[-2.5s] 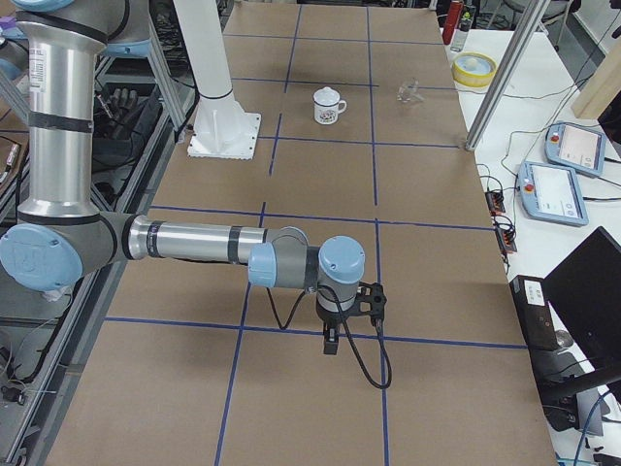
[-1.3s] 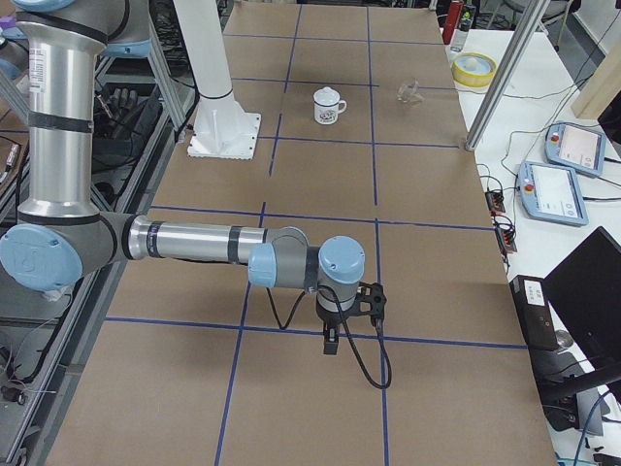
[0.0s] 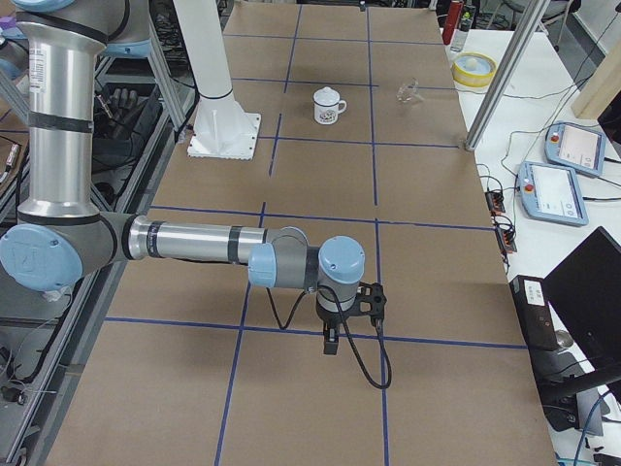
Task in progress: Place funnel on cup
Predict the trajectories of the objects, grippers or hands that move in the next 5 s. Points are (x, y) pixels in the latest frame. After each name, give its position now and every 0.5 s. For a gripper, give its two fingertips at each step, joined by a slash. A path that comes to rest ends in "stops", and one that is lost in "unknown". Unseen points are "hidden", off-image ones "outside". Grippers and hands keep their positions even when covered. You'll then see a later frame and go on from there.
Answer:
white cup lid with knob: (327, 95) (327, 95) (327, 95) (327, 95) (327, 95) (327, 95) (327, 95) (327, 85) (328, 68) (328, 67) (329, 75)
robot's left gripper: (359, 12)/(360, 16) (347, 50)/(352, 56) (337, 75)/(342, 85) (328, 85)/(333, 96) (324, 87)/(329, 99) (324, 90)/(327, 100) (324, 92)/(326, 97) (323, 89)/(325, 94) (326, 64)/(327, 68) (323, 50)/(324, 54) (327, 66)/(327, 69)

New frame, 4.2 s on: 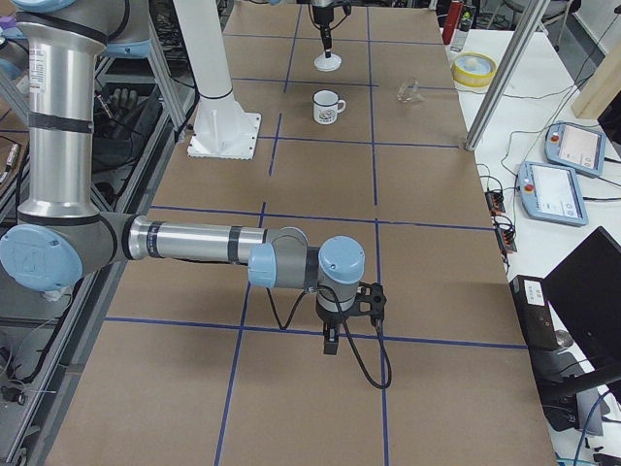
white cup lid with knob: (328, 62) (329, 70) (329, 78) (329, 83) stops
robot's left gripper: (325, 55)/(326, 59) (323, 53)/(323, 57) (328, 72)/(328, 76) (327, 82)/(326, 86) (326, 83)/(326, 87) (327, 78)/(326, 87) (348, 65)/(354, 71) (374, 59)/(389, 54) (392, 71)/(409, 62) (401, 82)/(418, 74) (403, 89)/(420, 82)

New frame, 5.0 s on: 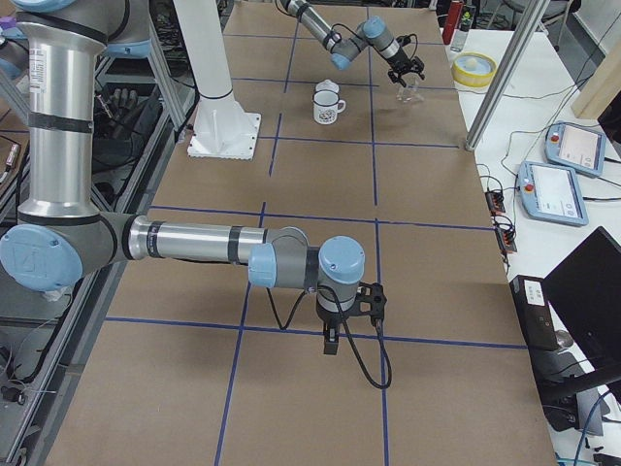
clear funnel: (409, 92) (409, 92) (409, 92) (409, 93) (404, 82) (394, 66) (377, 58) (346, 61) (334, 70) (328, 81) (321, 92)
robot's left gripper: (403, 89)/(420, 82) (409, 89)/(417, 86) (410, 89)/(415, 88) (410, 90)/(414, 88) (412, 86)/(412, 86) (408, 66)/(409, 66) (384, 50)/(385, 50) (352, 63)/(353, 63) (340, 77)/(340, 78) (330, 91)/(331, 92) (326, 100)/(326, 101)

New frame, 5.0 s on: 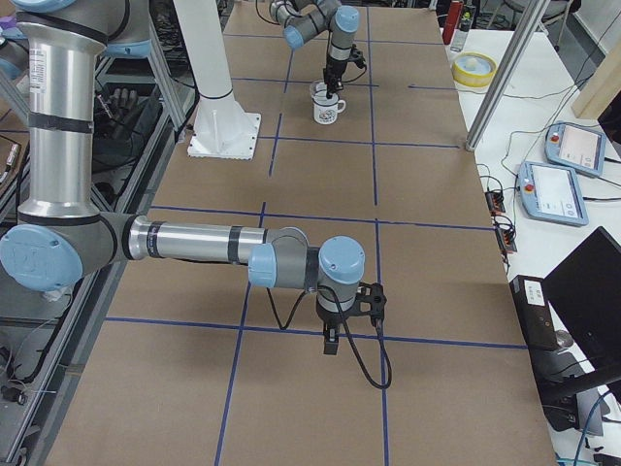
robot's left gripper: (326, 101)/(326, 101) (327, 103)/(327, 103) (328, 103)/(328, 104) (328, 104)/(328, 104) (326, 100)/(331, 107) (330, 78)/(337, 90) (350, 48)/(354, 56) (355, 15)/(355, 23) outside/(345, 1) outside/(338, 0) outside/(338, 0)

